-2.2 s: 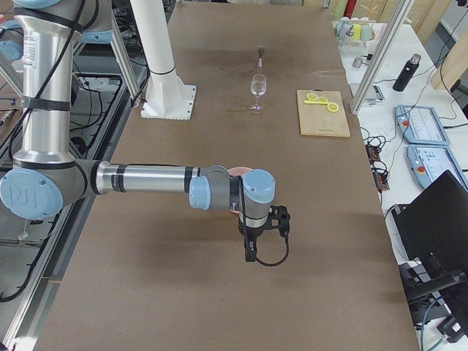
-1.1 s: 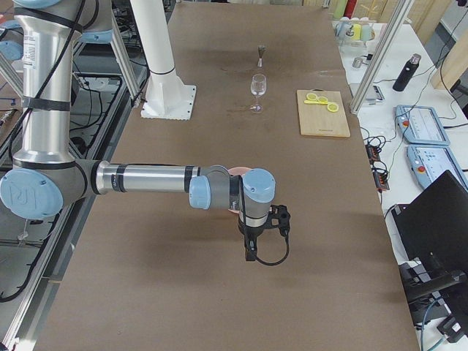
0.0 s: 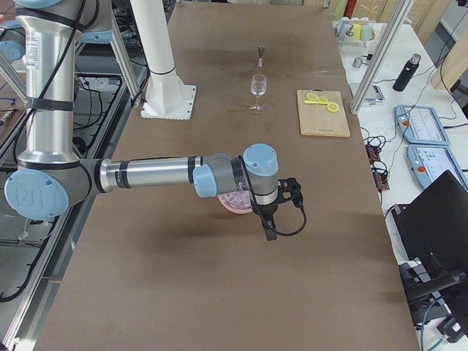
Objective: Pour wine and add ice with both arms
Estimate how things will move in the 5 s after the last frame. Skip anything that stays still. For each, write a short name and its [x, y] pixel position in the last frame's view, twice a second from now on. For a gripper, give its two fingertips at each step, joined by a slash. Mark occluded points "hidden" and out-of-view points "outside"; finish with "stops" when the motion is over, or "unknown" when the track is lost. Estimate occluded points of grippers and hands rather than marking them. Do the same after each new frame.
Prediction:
robot's left gripper: outside outside outside outside outside outside outside/[280, 2] [277, 15]/[273, 18] [268, 19]/[264, 24] [259, 26]/[256, 32] [256, 37]/[253, 45]

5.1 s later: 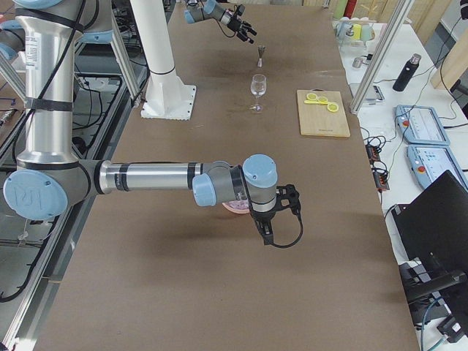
robot's left gripper: [257, 39]/[254, 46] [259, 46]/[257, 54] [260, 48]/[258, 56] [260, 51]/[258, 60] [262, 53]/[260, 61] [264, 52]/[262, 59] [264, 53]/[263, 60] [265, 56]/[263, 64] [266, 59]/[265, 63] stops
robot's right gripper: [262, 216]/[268, 241] [264, 215]/[270, 240] [266, 214]/[273, 238] [267, 214]/[274, 238] stops

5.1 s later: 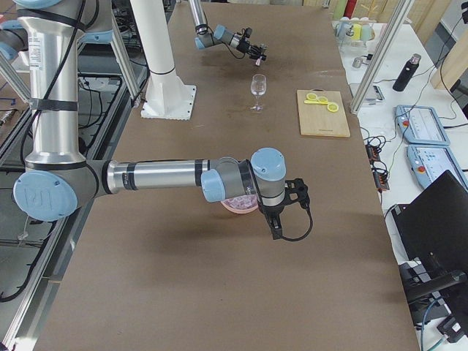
steel jigger: [260, 55] [258, 58] [256, 62] [254, 66] [255, 65] [256, 65] [256, 64] [257, 64] [258, 64] stops
robot's left gripper: [266, 60]/[265, 62] [266, 58]/[265, 60] [265, 66]/[263, 68] [259, 74]/[257, 76] stops

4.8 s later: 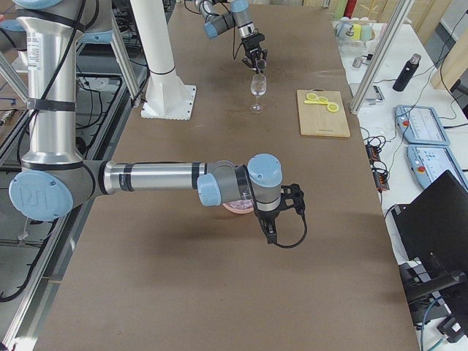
robot's left gripper: [262, 75]/[258, 76] [262, 73]/[258, 74] [262, 72]/[259, 74] [260, 73]/[257, 75] [258, 72]/[255, 74] [257, 71]/[253, 73] [257, 71]/[254, 72] [258, 69]/[255, 71] [259, 68]/[256, 70] [260, 67]/[257, 69] [262, 64]/[259, 66]

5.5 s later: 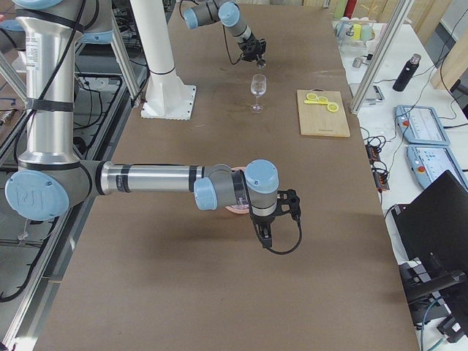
steel jigger: [260, 61] [262, 57] [263, 54] [264, 50] [267, 39] [271, 28] [271, 28] [271, 27] [275, 30] [273, 39] [272, 43]
robot's left gripper: [262, 62]/[259, 64] [262, 62]/[259, 64] [262, 59]/[259, 61] [268, 53]/[264, 56] [273, 44]/[270, 46] [273, 39]/[270, 41] [272, 37]/[270, 38] [277, 35]/[275, 36] [281, 37]/[279, 39] [277, 49]/[276, 50] [276, 51]/[275, 53]

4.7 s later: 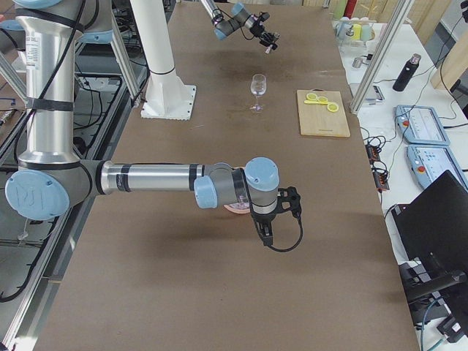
steel jigger: [272, 42] [273, 44] [271, 48] [270, 52] stops
robot's left gripper: [276, 50]/[275, 51] [276, 52]/[275, 54] [274, 56]/[273, 57] [274, 55]/[272, 58] [274, 54]/[270, 59] [273, 52]/[268, 58] [271, 49]/[266, 55] [264, 47]/[258, 52] [259, 48]/[251, 52] [267, 38]/[261, 42] [280, 20]/[273, 26]

